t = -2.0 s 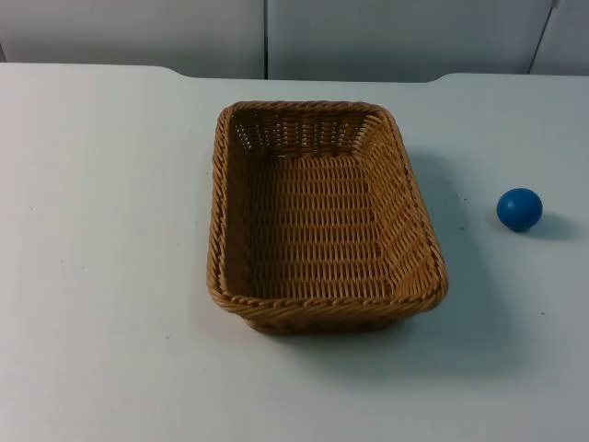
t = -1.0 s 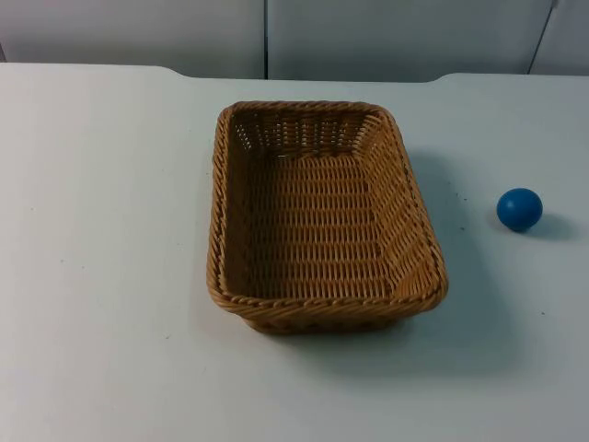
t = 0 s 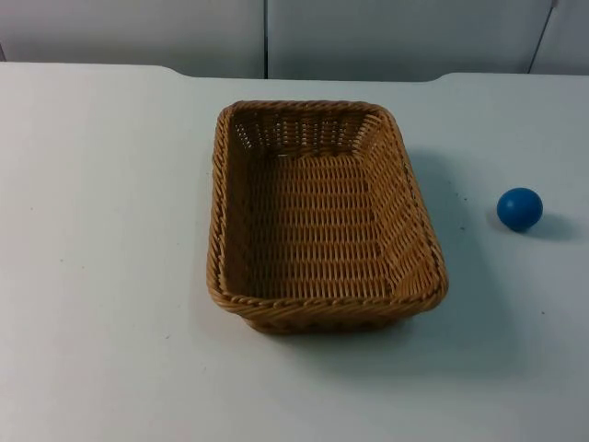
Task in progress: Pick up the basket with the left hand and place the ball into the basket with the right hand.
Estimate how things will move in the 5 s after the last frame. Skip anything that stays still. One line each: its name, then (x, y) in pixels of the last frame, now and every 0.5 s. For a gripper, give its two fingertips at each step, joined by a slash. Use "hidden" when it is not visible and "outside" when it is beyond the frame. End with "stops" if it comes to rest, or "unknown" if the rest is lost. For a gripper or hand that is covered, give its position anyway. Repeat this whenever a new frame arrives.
brown wicker basket: (323, 218) (323, 218) (323, 218) (323, 218) (331, 223) (346, 200) (351, 128) (334, 111) (314, 118) (321, 98) (322, 98)
left gripper: outside (114, 27)/(225, 43) (153, 145)/(252, 146) (192, 209)/(287, 194) (231, 225)/(294, 212) (255, 203)/(273, 199) (256, 141)/(275, 136) (236, 118)/(256, 115) (213, 115)/(235, 113) (216, 98)/(238, 95) (217, 98)/(239, 95)

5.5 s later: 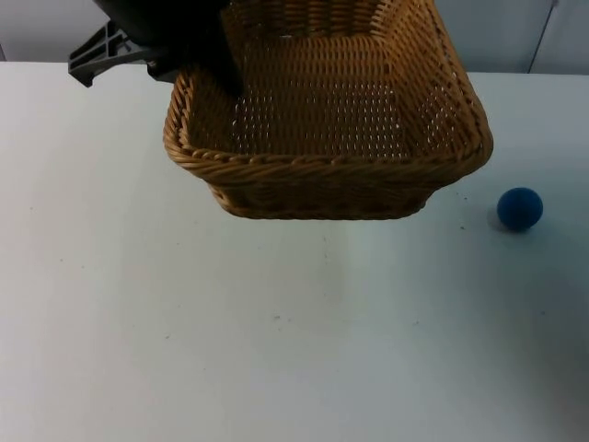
brown wicker basket: (324, 97) (320, 95) (322, 90) (319, 92) (318, 93) (317, 94) (315, 94) stops
right gripper: outside outside (567, 76)/(587, 81) (514, 128)/(587, 135) (485, 167)/(580, 173) (473, 198)/(564, 200) (472, 221)/(561, 213) (484, 231)/(558, 223) (499, 227)/(545, 223) (501, 224)/(547, 220) outside

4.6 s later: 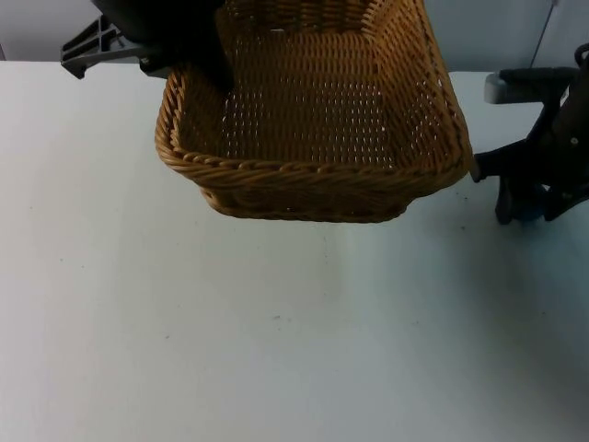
blue ball: (524, 200) hidden hidden hidden (346, 2) (342, 19) (306, 69) (298, 125) (368, 156) (382, 157) (381, 162)
right gripper: (502, 223)/(548, 219) outside outside outside (322, 37)/(375, 23) (320, 55)/(372, 41) (294, 66)/(387, 38) (287, 67)/(391, 37) (319, 21)/(427, 1) outside outside

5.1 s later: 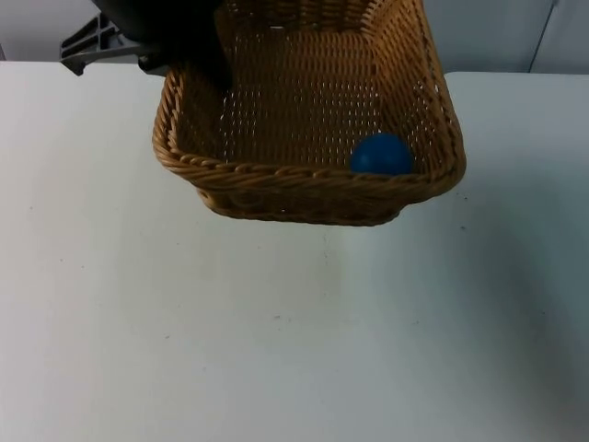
brown wicker basket: (308, 98) (305, 109) (302, 118) (300, 127) (310, 188) (315, 206) (315, 209) stops
blue ball: (381, 163) (376, 174) (371, 186) (366, 197) (366, 254) (370, 269) (372, 272) stops
left gripper: (207, 91)/(229, 89) (205, 98)/(227, 96) (207, 105)/(229, 104) (209, 113)/(230, 112) (224, 183)/(242, 181) (231, 203)/(249, 201) (231, 209)/(249, 207) (216, 222)/(264, 209) (184, 216)/(276, 194) (133, 145)/(237, 146) outside

